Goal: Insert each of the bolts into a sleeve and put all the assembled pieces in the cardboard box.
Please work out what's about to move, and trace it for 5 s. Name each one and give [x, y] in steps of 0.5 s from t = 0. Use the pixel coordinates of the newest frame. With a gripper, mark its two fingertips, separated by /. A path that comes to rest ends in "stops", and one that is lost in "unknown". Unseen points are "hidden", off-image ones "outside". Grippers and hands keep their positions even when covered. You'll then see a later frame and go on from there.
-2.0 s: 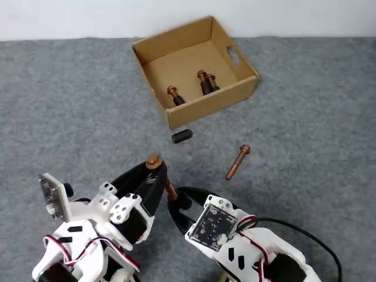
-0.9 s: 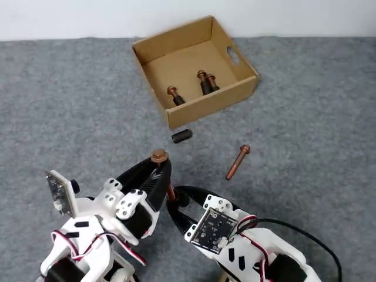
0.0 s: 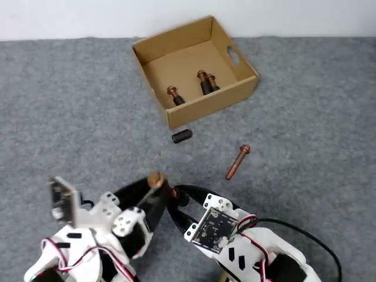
copper bolt: [167, 189] [178, 197] [204, 182] [243, 175] [239, 140] [216, 83] [193, 70] [193, 82] [193, 91] stops
black sleeve: [179, 197] [179, 197] [204, 181] [243, 174] [239, 137] [215, 79] [192, 62] hidden hidden hidden hidden
left gripper: [154, 180]/[166, 183] [163, 196]/[174, 202] [139, 185]/[153, 192] [90, 176]/[105, 177] [100, 190]/[116, 193] stops
right gripper: [169, 200]/[177, 187] [170, 201]/[177, 187] [193, 180]/[206, 170] [233, 171]/[250, 168] [229, 135]/[247, 133] [206, 78]/[223, 75] [183, 65]/[200, 62] [184, 79]/[203, 74] [186, 94]/[204, 87] [186, 116]/[193, 104] [186, 139]/[183, 120]

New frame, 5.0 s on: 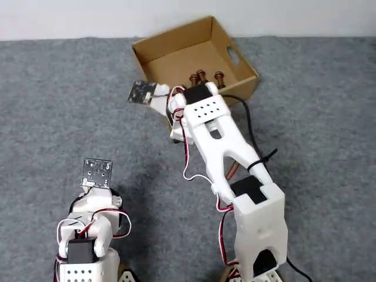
black sleeve: [182, 136] hidden hidden hidden hidden hidden hidden [290, 193] stops
left gripper: [100, 189]/[116, 192] [100, 189]/[116, 192] [100, 189]/[116, 192] [100, 189]/[116, 192] [100, 189]/[116, 192] [100, 189]/[116, 192] [98, 183]/[113, 185] [120, 163]/[137, 165] [172, 149]/[190, 158] [223, 144]/[243, 159] [233, 150]/[256, 166]
right gripper: [186, 139]/[183, 120] [185, 140]/[182, 124] [185, 141]/[182, 129] [183, 141]/[183, 130] [189, 148]/[196, 140] [223, 174]/[236, 171] [260, 190]/[274, 191] [278, 190]/[293, 194] stops

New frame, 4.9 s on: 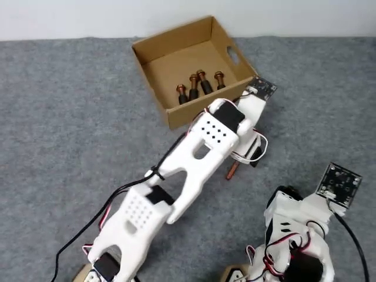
copper bolt: [238, 162] [238, 162] [237, 162] hidden hidden hidden [198, 150] [175, 171] [170, 174] [173, 166] [167, 152]
black sleeve: [290, 193] [290, 193] [290, 193] [290, 193] [278, 192] [264, 191] [245, 191] [207, 198] [186, 190] [183, 188] [183, 188]
left gripper: [234, 149]/[256, 165] [233, 153]/[253, 166] [237, 151]/[247, 157] [252, 129]/[261, 135] [238, 127]/[248, 133] [217, 131]/[227, 137] [193, 141]/[203, 147] [170, 164]/[180, 169] [164, 167]/[175, 171] [167, 158]/[178, 161] [160, 145]/[171, 147]
right gripper: [280, 189]/[296, 194] [280, 189]/[296, 194] [280, 189]/[296, 194] [280, 189]/[296, 194] [268, 189]/[285, 192] [254, 188]/[271, 190] [235, 190]/[252, 189] [198, 199]/[211, 191] [177, 193]/[186, 180] [173, 191]/[183, 177] [171, 190]/[183, 177]

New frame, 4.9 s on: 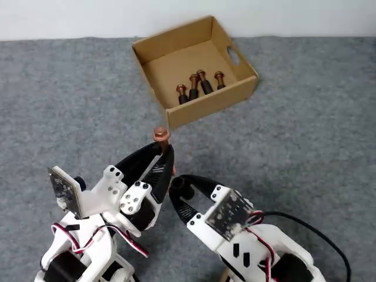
copper bolt: [167, 152] [167, 152] [172, 164] [176, 175] [186, 183] [202, 174] [238, 168] [246, 128] [233, 66] [200, 66] hidden
black sleeve: [183, 188] [183, 186] [184, 186] [184, 186] [189, 185] [203, 175] [238, 167] [246, 127] [233, 63] [200, 63] hidden
left gripper: [160, 145]/[171, 147] [160, 145]/[172, 147] [163, 157]/[176, 160] [167, 169]/[180, 172] [162, 177]/[183, 188] [138, 176]/[156, 185] [111, 186]/[127, 191] [101, 192]/[116, 196] stops
right gripper: [172, 190]/[183, 177] [171, 189]/[183, 175] [173, 189]/[184, 175] [174, 189]/[184, 174] [178, 189]/[187, 174] [190, 176]/[204, 163] [226, 164]/[244, 159] [235, 122]/[254, 120] [222, 61]/[240, 58] [190, 61]/[206, 57] [198, 94]/[211, 90]

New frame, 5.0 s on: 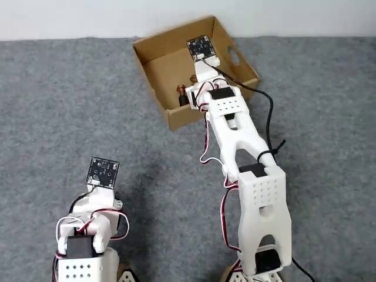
right gripper: [198, 94]/[211, 90] [205, 92]/[221, 88] [214, 90]/[231, 87] [237, 98]/[253, 98] [256, 121]/[271, 124] [258, 155]/[272, 158] [256, 182]/[270, 184] [256, 199]/[268, 201] [256, 205]/[268, 206] stops

